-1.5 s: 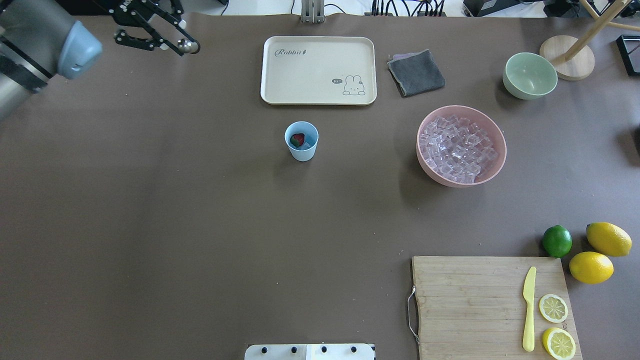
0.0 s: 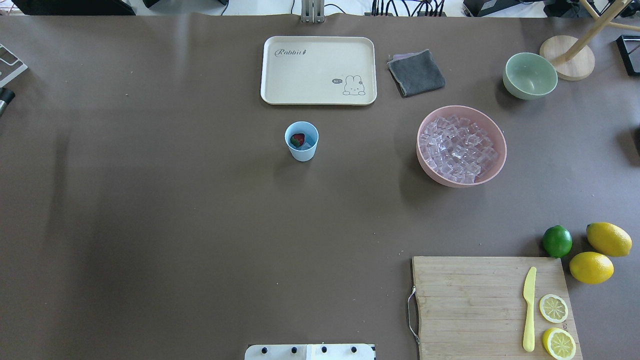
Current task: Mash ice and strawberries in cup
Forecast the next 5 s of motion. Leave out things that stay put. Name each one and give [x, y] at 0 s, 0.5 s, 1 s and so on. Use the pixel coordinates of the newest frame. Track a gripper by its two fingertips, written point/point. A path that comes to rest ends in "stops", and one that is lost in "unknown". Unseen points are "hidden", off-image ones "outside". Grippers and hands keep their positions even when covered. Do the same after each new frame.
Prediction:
steel muddler with black tip: [2, 106] [16, 128] [29, 151] [36, 162] stops
robot's left gripper: outside outside/[0, 168] [0, 174]/[12, 174] outside/[27, 162] outside/[26, 82] outside outside outside outside outside outside

